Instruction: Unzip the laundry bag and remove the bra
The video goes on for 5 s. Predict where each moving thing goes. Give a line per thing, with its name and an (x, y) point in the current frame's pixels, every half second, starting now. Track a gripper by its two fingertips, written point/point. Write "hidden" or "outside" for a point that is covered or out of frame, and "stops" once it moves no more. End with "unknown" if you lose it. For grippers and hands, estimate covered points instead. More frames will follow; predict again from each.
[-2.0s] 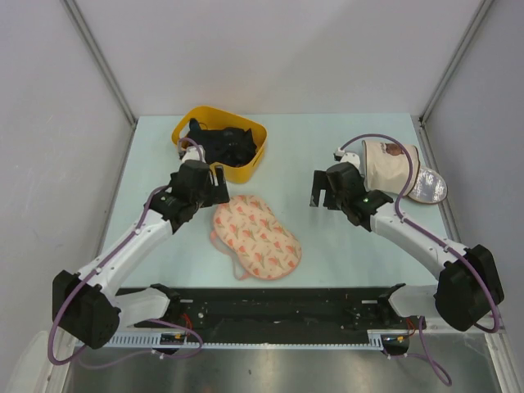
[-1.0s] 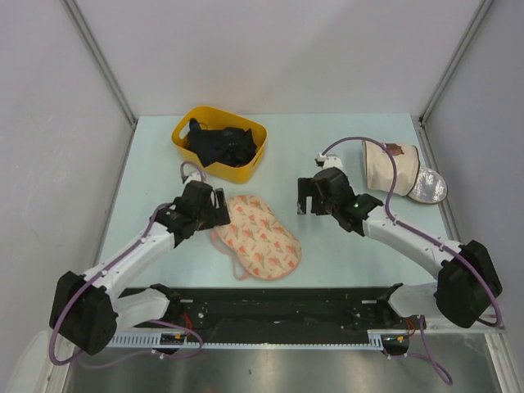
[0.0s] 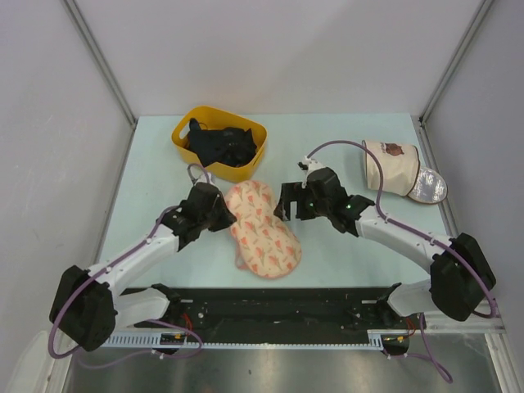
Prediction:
pink floral laundry bag: (262, 230) (245, 215) (235, 210) (240, 206) (258, 207) (287, 221) (291, 226) (295, 227) (295, 226) (278, 224) (283, 242)
robot's left gripper: (234, 218)/(234, 218) (220, 208)/(220, 208) (218, 203)/(218, 203) (205, 201)/(223, 189) (184, 165)/(215, 157) (205, 183)/(235, 181) (209, 200)/(237, 200) (190, 201)/(218, 196) (193, 203)/(221, 197) (225, 204)/(246, 205) (234, 195)/(254, 205)
robot's right gripper: (275, 213)/(299, 209) (256, 234)/(279, 223) (242, 256)/(263, 235) (255, 232)/(255, 232) (276, 226)/(276, 226) (305, 230)/(320, 232) (292, 229)/(311, 225) (265, 222)/(276, 218) (266, 225)/(266, 225) (274, 207)/(274, 207) (281, 223)/(281, 223)

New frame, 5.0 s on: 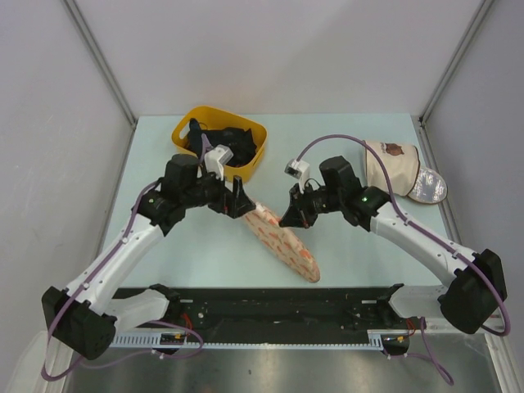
pink floral laundry bag: (282, 242) (284, 241) (287, 242) (288, 246) (287, 245) (285, 244) (286, 245) (288, 243) (297, 236) (299, 233) (301, 234)
robot's left gripper: (234, 195)/(255, 205) (237, 197)/(252, 221) (245, 196)/(254, 216) (253, 210)/(253, 210) (256, 209)/(256, 209) (255, 208)/(255, 208) (255, 209)/(255, 209) (246, 195)/(258, 208) (262, 187)/(271, 190) (274, 195)/(278, 187) (275, 198)/(278, 187)
robot's right gripper: (280, 223)/(280, 223) (285, 226)/(285, 226) (286, 229)/(286, 229) (286, 230)/(286, 230) (277, 229)/(288, 217) (267, 225)/(278, 212) (267, 217)/(269, 216) (274, 210)/(274, 210) (285, 204)/(285, 204) (286, 202)/(286, 202) (287, 201)/(287, 201)

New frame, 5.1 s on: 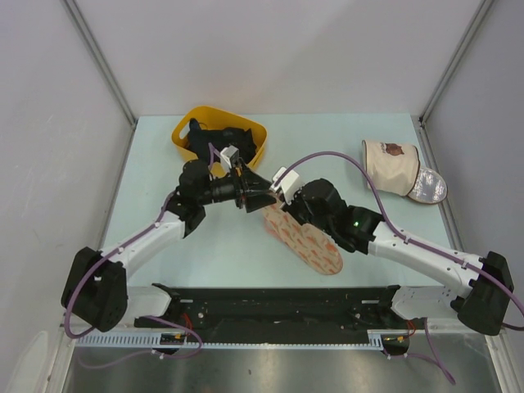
pink floral laundry bag: (301, 234) (302, 234) (302, 234) (302, 234) (302, 235) (300, 233) (303, 232) (278, 217) (253, 191) (258, 200) (262, 200)
robot's left gripper: (276, 199)/(278, 187) (284, 199)/(286, 188) (285, 197)/(286, 189) (285, 198)/(285, 196) (284, 198)/(284, 198) (256, 186)/(256, 186) (251, 196)/(251, 196) (248, 177)/(248, 177) (259, 163)/(259, 163) (268, 178)/(268, 178) (270, 172)/(270, 172)
robot's right gripper: (288, 200)/(288, 200) (288, 200)/(288, 200) (288, 200)/(288, 200) (288, 200)/(288, 200) (290, 200)/(290, 200) (292, 201)/(292, 200) (309, 200)/(309, 200) (299, 201)/(314, 187) (288, 195)/(303, 177) (305, 185)/(322, 172) (256, 222)/(268, 210)

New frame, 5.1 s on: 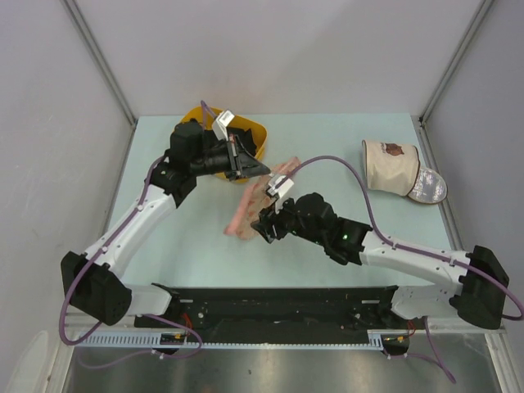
pink floral laundry bag: (262, 200) (273, 198) (278, 202) (285, 206) (284, 213) (278, 217) (283, 215) (288, 213) (291, 214) (291, 221) (282, 225)
robot's left gripper: (270, 170)/(270, 170) (278, 171)/(278, 171) (285, 181)/(285, 181) (287, 182)/(287, 182) (287, 184)/(287, 184) (291, 185)/(291, 185) (294, 187)/(294, 187) (292, 182)/(292, 182) (272, 182)/(272, 182) (249, 182)/(249, 182) (253, 192)/(253, 192)
robot's right gripper: (253, 222)/(265, 210) (287, 195)/(303, 183) (304, 187)/(323, 175) (293, 197)/(316, 177) (282, 200)/(306, 180) (269, 197)/(298, 189) (286, 198)/(302, 197) (300, 202)/(300, 202) (328, 200)/(328, 200) (343, 214)/(343, 214) (311, 203)/(339, 195)

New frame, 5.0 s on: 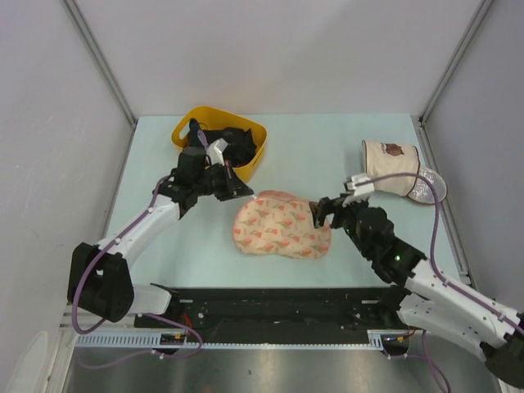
pink floral laundry bag: (282, 225) (283, 221) (281, 220) (281, 221) (297, 226) (307, 215) (311, 204) (303, 228) stops
robot's left gripper: (253, 192)/(253, 192) (258, 181)/(258, 181) (259, 180)/(259, 180) (257, 178)/(257, 178) (241, 192)/(241, 192) (247, 210)/(247, 210) (249, 198)/(249, 198) (251, 185)/(255, 185) (275, 184)/(295, 192) (312, 226)/(330, 240) (319, 222)/(334, 232)
robot's right gripper: (311, 202)/(339, 194) (272, 204)/(288, 181) (260, 211)/(268, 188) (267, 193)/(267, 193) (291, 200)/(291, 200) (322, 179)/(322, 179) (323, 180)/(323, 180) (314, 190)/(337, 203) (367, 182)/(392, 198) (392, 190)/(417, 209) (389, 191)/(414, 210)

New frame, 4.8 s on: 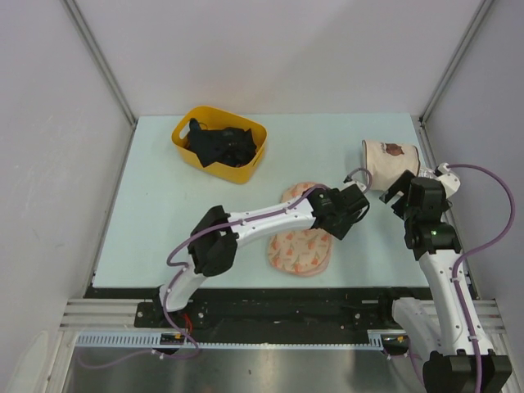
white satin bra: hidden hidden (314, 226) (308, 227) (306, 225) (305, 225) (325, 224) (327, 224) (327, 224) (325, 223) (316, 214)
robot's left gripper: (321, 219)/(338, 231) (322, 225)/(322, 225) (299, 189)/(299, 189) (279, 210)/(279, 210) (265, 206)/(265, 206) (263, 208)/(263, 208) (239, 203)/(253, 203) (310, 213)/(328, 219) (326, 240)/(343, 250) (329, 247)/(343, 256) (310, 222)/(310, 222)
robot's right gripper: (390, 191)/(415, 210) (386, 193)/(411, 210) (353, 201)/(374, 213) (336, 225)/(351, 233) (327, 222)/(341, 230) (330, 225)/(330, 225) (353, 219)/(353, 219) stops

